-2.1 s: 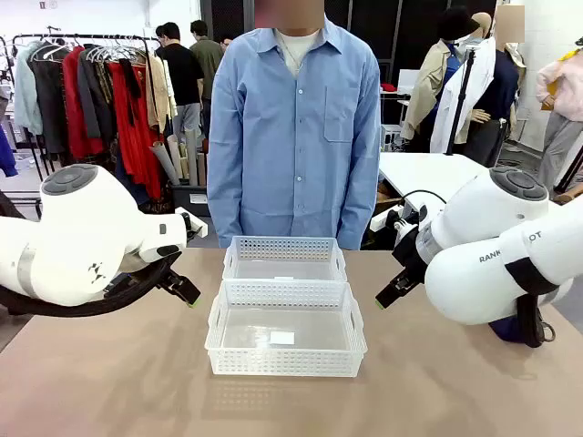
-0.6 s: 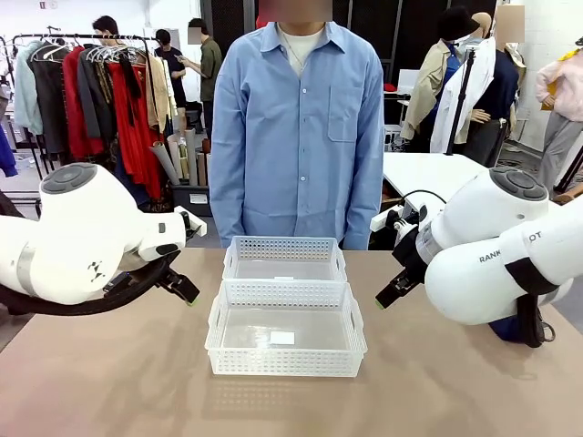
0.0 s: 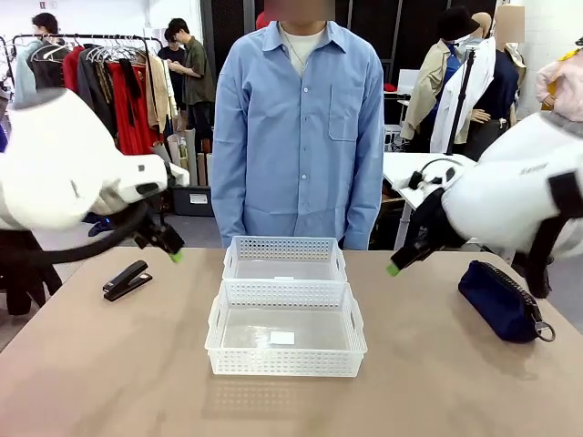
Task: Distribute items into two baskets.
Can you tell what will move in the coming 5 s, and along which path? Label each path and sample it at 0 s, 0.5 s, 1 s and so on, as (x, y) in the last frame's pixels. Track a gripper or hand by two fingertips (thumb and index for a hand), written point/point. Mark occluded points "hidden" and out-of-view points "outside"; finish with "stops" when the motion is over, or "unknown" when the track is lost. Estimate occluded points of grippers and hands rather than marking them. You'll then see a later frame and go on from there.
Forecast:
hand on the right: outside outside (354, 252)/(362, 257) (363, 243)/(374, 246) (400, 222)/(418, 229) (426, 214)/(452, 225) (435, 229)/(471, 239) (434, 233)/(470, 244) (439, 239)/(476, 249) (435, 235)/(471, 245) (435, 237)/(471, 248)
robot's left gripper: (177, 258)/(146, 244) (112, 224)/(85, 217) (43, 225)/(22, 217) (55, 201)/(33, 199) (62, 187)/(39, 190) stops
robot's right gripper: (419, 258)/(391, 271) (479, 225)/(455, 230) (539, 220)/(522, 223) (576, 212)/(562, 212) outside/(579, 210) outside/(580, 211) outside/(581, 215) outside/(581, 215) (577, 220)/(565, 218) (547, 216)/(529, 218) (536, 225)/(517, 238)

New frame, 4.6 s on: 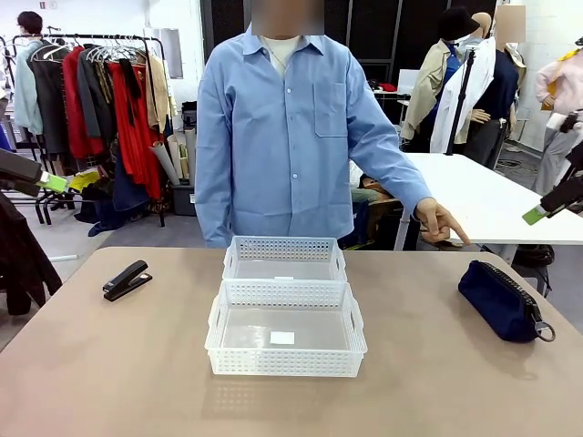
hand on the right: (434, 233)/(469, 244) (436, 238)/(471, 249) (436, 242)/(471, 253) (437, 244)/(471, 257) (440, 245)/(473, 260) (441, 247)/(474, 262) (440, 248)/(473, 262) (439, 248)/(472, 262) (437, 245)/(470, 260) (423, 239)/(450, 253) (389, 240)/(404, 250)
robot's right gripper: (545, 217)/(526, 222) (535, 227)/(515, 241) (534, 240)/(508, 250) (529, 254)/(502, 263) (522, 269)/(496, 276) (516, 283)/(491, 288) (515, 295)/(490, 300) (513, 298)/(492, 302) (505, 303)/(497, 305) stops

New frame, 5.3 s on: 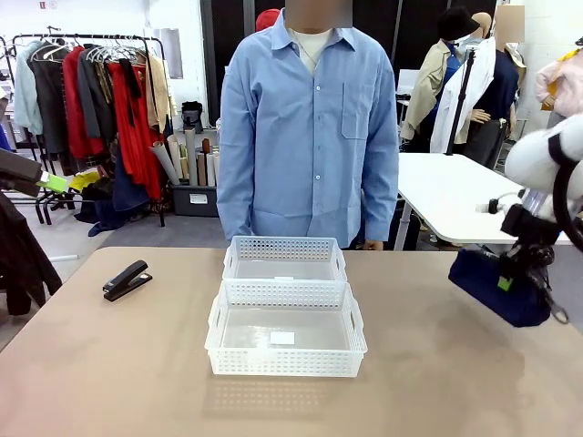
navy zippered pouch: (500, 287) (492, 240) (487, 219) (491, 211) (496, 204) (496, 204) (496, 204) (496, 204) (496, 204) (496, 204) (487, 212)
hand on the left: outside outside outside outside outside outside (292, 189)/(292, 198) (301, 181)/(299, 183) (297, 192)/(281, 208) (293, 191)/(278, 206) (290, 189)/(276, 204)
robot's right gripper: (505, 289)/(503, 289) (499, 236)/(498, 237) (491, 218)/(491, 219) (505, 204)/(506, 205) (506, 204)/(506, 205) (506, 204)/(506, 205) (506, 204)/(506, 205) (506, 204)/(506, 205) (506, 204)/(506, 205) (506, 204)/(506, 205) (499, 209)/(500, 211)

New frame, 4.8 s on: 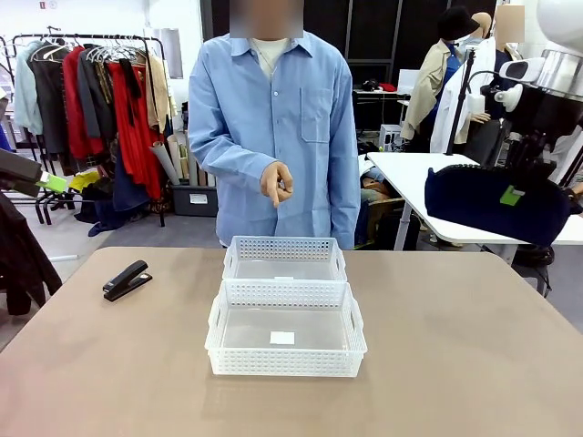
navy zippered pouch: (496, 204) (472, 225) (447, 243) (421, 262) (395, 273) (386, 275) (431, 274) (504, 272) stops
hand on the left: (291, 191)/(276, 207) (290, 187)/(276, 200) (295, 188)/(282, 202) (300, 189)/(287, 203) (314, 152)/(300, 145) (334, 100)/(317, 60) (334, 108)/(318, 69) (322, 113)/(307, 76) (322, 112)/(308, 76) (330, 115)/(318, 80) (332, 118)/(320, 84)
robot's right gripper: (505, 204)/(506, 205) (477, 227)/(478, 228) (452, 247)/(453, 249) (428, 263)/(429, 265) (404, 273)/(405, 275) (386, 279)/(387, 281) (453, 261)/(454, 264) (516, 270)/(518, 272) stops

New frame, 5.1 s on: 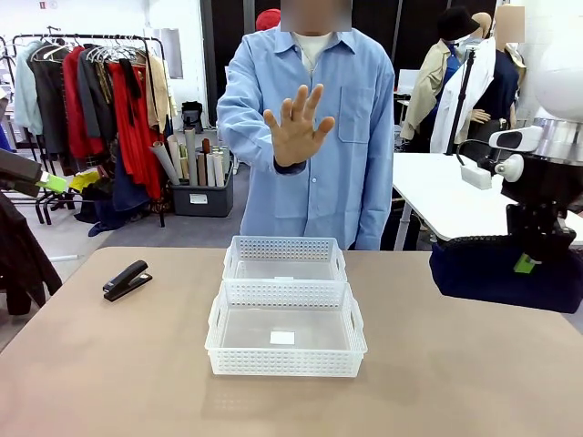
navy zippered pouch: (507, 272) (507, 272) (507, 272) (494, 267) (460, 254) (427, 241) (388, 235) (350, 231) (322, 227) (304, 229) (295, 238)
hand on the left: (332, 118)/(320, 85) (306, 166)/(296, 159) (294, 194)/(283, 208) (292, 204)/(279, 227) (292, 203)/(279, 227) (292, 203)/(280, 227) (297, 202)/(284, 226) (302, 202)/(288, 224) (302, 202)/(288, 224) (299, 202)/(284, 225) (294, 203)/(280, 224)
robot's right gripper: (519, 271)/(521, 273) (519, 271)/(521, 273) (519, 271)/(521, 273) (518, 271)/(520, 273) (487, 257)/(489, 258) (434, 239)/(436, 240) (397, 230)/(399, 231) (360, 230)/(361, 231) (330, 228)/(331, 229) (311, 228)/(312, 229) (303, 238)/(303, 239)

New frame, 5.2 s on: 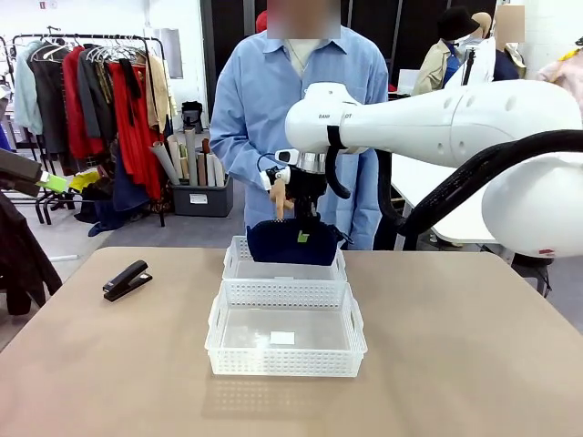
navy zippered pouch: (293, 242) (294, 252) (294, 264) (292, 269) stops
hand on the left: (293, 203)/(280, 224) (293, 204)/(281, 226) (295, 204)/(282, 226) (286, 220)/(274, 238) (270, 244)/(261, 257) outside outside outside outside outside outside
robot's right gripper: (301, 243)/(302, 244) (302, 253)/(302, 254) (302, 265)/(302, 266) (301, 269)/(301, 270) (300, 265)/(303, 270) (299, 258)/(305, 269) (307, 228)/(315, 241) (320, 226)/(328, 239) stops

